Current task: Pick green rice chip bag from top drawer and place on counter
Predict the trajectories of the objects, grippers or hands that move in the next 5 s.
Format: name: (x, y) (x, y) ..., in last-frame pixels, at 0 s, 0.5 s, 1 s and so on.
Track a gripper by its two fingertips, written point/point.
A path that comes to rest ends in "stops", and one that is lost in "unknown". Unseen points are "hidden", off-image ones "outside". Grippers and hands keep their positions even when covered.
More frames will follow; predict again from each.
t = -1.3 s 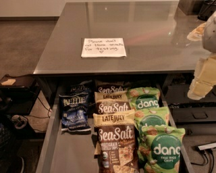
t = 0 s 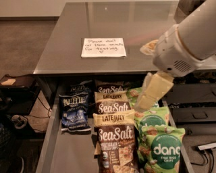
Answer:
blue Kettle chip bag: (75, 113) (75, 113) (75, 113) (75, 113) (75, 113) (75, 113) (75, 113) (75, 113) (75, 113) (74, 119) (72, 125)
robot gripper with yellow fingers: (138, 110)/(141, 50) (117, 113)/(125, 56) (102, 119)/(109, 64) (91, 126)/(96, 74) (82, 128)/(87, 81) (72, 131)/(77, 88) (69, 130)/(74, 89) (71, 129)/(74, 90) (75, 127)/(75, 91) (74, 121)/(73, 101) (73, 115)/(72, 111)

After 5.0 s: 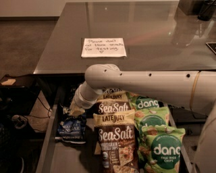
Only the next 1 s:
blue Kettle chip bag: (72, 125) (72, 122) (71, 118)
robot gripper with yellow fingers: (73, 115)/(72, 111) (72, 112)/(71, 109) (71, 108)/(71, 104)

